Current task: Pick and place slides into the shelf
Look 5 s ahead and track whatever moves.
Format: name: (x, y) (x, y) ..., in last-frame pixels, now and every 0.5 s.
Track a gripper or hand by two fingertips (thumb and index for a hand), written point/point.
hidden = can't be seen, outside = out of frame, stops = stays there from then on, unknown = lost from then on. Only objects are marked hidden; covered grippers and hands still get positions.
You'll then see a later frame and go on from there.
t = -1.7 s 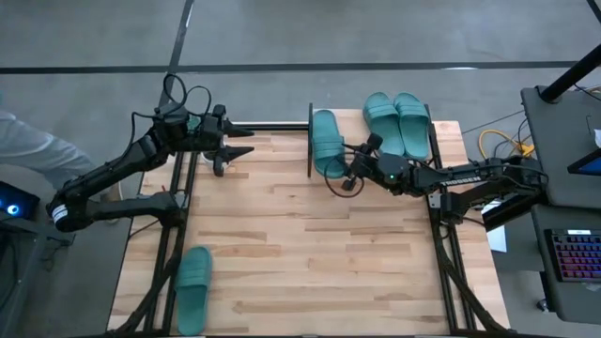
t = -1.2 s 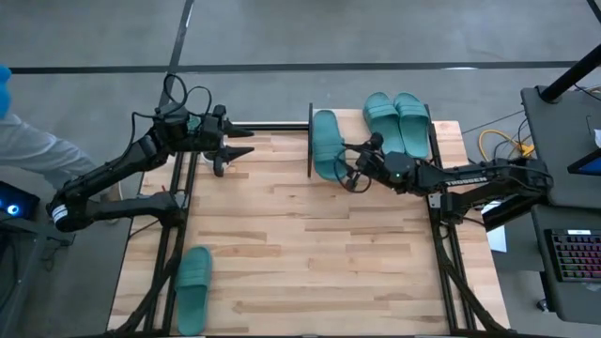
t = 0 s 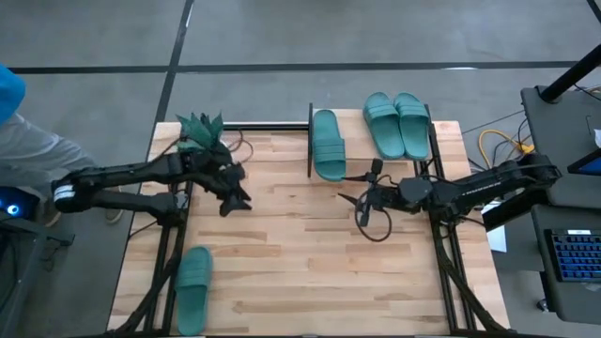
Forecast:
teal slide sandal: (193, 290) (193, 290) (193, 290) (193, 290) (193, 290) (194, 291) (196, 291) (240, 265) (266, 200) (275, 186) (283, 180)
robot's left gripper: (250, 199)/(251, 207) (225, 239)/(227, 246) (207, 254)/(211, 262) (204, 260)/(207, 269) (204, 271)/(207, 279) (204, 278)/(205, 281) (208, 279)/(208, 279) (236, 251)/(236, 251) (255, 207)/(255, 207) (262, 196)/(262, 196) (268, 191)/(268, 191)
robot's right gripper: (338, 192)/(341, 179) (335, 193)/(338, 179) (335, 193)/(338, 179) (335, 193)/(338, 180) (335, 193)/(338, 180) (335, 194)/(338, 180) (335, 194)/(338, 180) (335, 192)/(338, 179) (344, 195)/(348, 180) (344, 204)/(347, 190) (324, 207)/(328, 190)

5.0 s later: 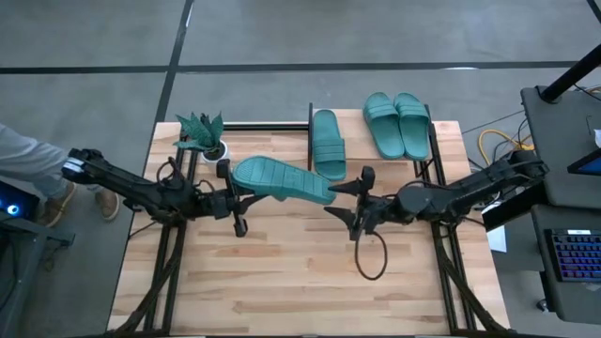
teal slide sandal: (283, 180) (285, 181) (301, 173) (328, 159) (339, 152) (341, 151) (341, 149) (340, 150) (337, 152) (332, 156) (330, 155)
robot's left gripper: (268, 191)/(268, 191) (270, 192)/(270, 192) (270, 196)/(271, 198) (266, 188)/(271, 199) (267, 177)/(271, 176) (283, 157)/(282, 150) (286, 157)/(287, 149) (291, 153)/(292, 145) (299, 150)/(299, 142) (296, 147)/(296, 139) (295, 140)/(295, 140)
robot's right gripper: (324, 207)/(328, 190) (318, 197)/(322, 182) (322, 184)/(323, 181) (355, 165)/(356, 162) (373, 165)/(374, 162) (371, 167)/(372, 164) (375, 157)/(376, 154) (370, 162)/(371, 159) (373, 158)/(374, 155) (368, 162)/(368, 159) (363, 166)/(364, 162)

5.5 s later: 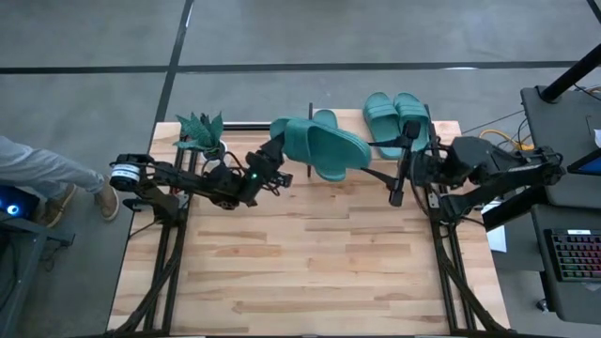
teal slide sandal: (321, 144) (313, 133) (306, 125) (306, 127) (305, 128) (305, 132) (307, 138) (318, 156) (316, 161) (315, 167) (307, 138)
human hand: outside outside outside outside outside outside (36, 127)/(38, 137) (74, 140)/(69, 152) (57, 191)/(56, 204) (41, 241)/(43, 255) outside
robot's left gripper: (286, 129)/(286, 129) (273, 122)/(273, 122) (272, 125)/(272, 126) (272, 130)/(272, 130) (271, 129)/(271, 130) (272, 132)/(273, 132) (269, 132)/(271, 136) (258, 157)/(261, 166) (275, 167)/(276, 174) (284, 170)/(285, 175) (276, 144)/(276, 145)
robot's right gripper: (362, 172)/(366, 150) (344, 172)/(347, 153) (329, 159)/(327, 149) (328, 146)/(327, 135) (327, 140)/(327, 129) (327, 139)/(328, 128) (328, 139)/(328, 136) (340, 159)/(340, 157) (336, 167)/(336, 164) (336, 167)/(336, 164) (340, 151)/(345, 139)

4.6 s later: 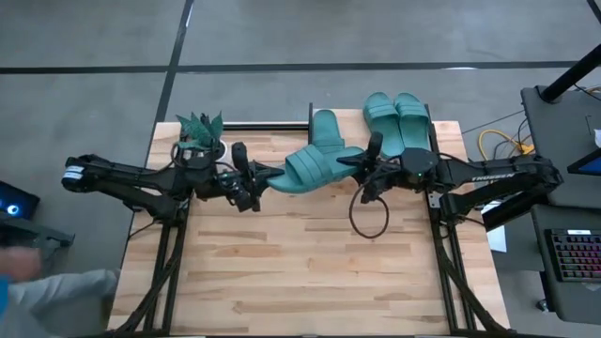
teal slide sandal: (315, 168) (305, 130) (300, 106) (302, 104) (306, 106) (307, 108) (316, 113) (328, 119) (341, 128) (356, 139) (365, 147)
robot's left gripper: (284, 171)/(284, 173) (272, 135)/(273, 136) (283, 125)/(283, 126) (285, 127)/(285, 127) (290, 130)/(290, 131) (291, 129)/(291, 130) (290, 127)/(292, 131) (277, 131)/(281, 143) (256, 144)/(260, 157) stops
robot's right gripper: (336, 166)/(336, 163) (340, 151)/(344, 138) (321, 142)/(325, 130) (309, 136)/(311, 124) (306, 127)/(308, 116) (311, 119)/(311, 113) (312, 113)/(312, 113) (322, 109)/(323, 109) (360, 123)/(360, 123) (376, 137)/(376, 137) (373, 147)/(373, 147)

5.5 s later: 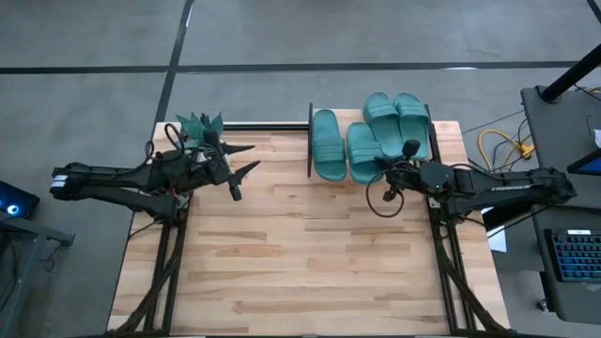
robot's right gripper: (373, 158)/(373, 158) (369, 160)/(370, 160) (369, 161)/(372, 155) (367, 163)/(372, 152) (363, 169)/(367, 156) (357, 148)/(363, 137) (350, 125)/(351, 124) (356, 123)/(356, 123) (353, 127)/(353, 127) (352, 123)/(352, 123) (341, 118)/(341, 118)

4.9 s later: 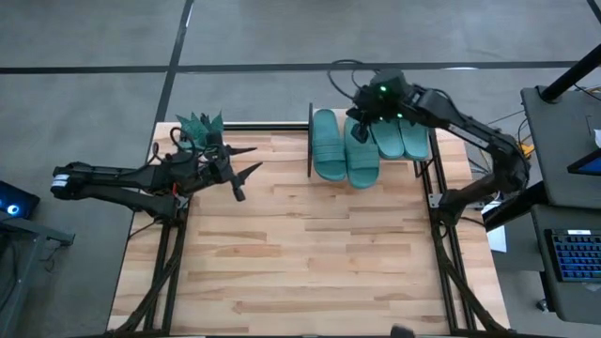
robot's left gripper: (256, 148)/(261, 161) (254, 152)/(259, 164) (255, 153)/(260, 166) (257, 154)/(261, 166) (258, 154)/(262, 167) (258, 155)/(262, 167) (263, 168)/(264, 181) (254, 180)/(254, 192) (250, 187)/(251, 191) (248, 193)/(248, 194) (242, 197)/(242, 198)
robot's right gripper: (346, 114)/(346, 114) (351, 154)/(351, 154) (366, 195)/(366, 195) (374, 182)/(374, 182) (386, 181)/(386, 181) (384, 189)/(384, 189) (381, 201)/(381, 200) (380, 201)/(380, 201) stops

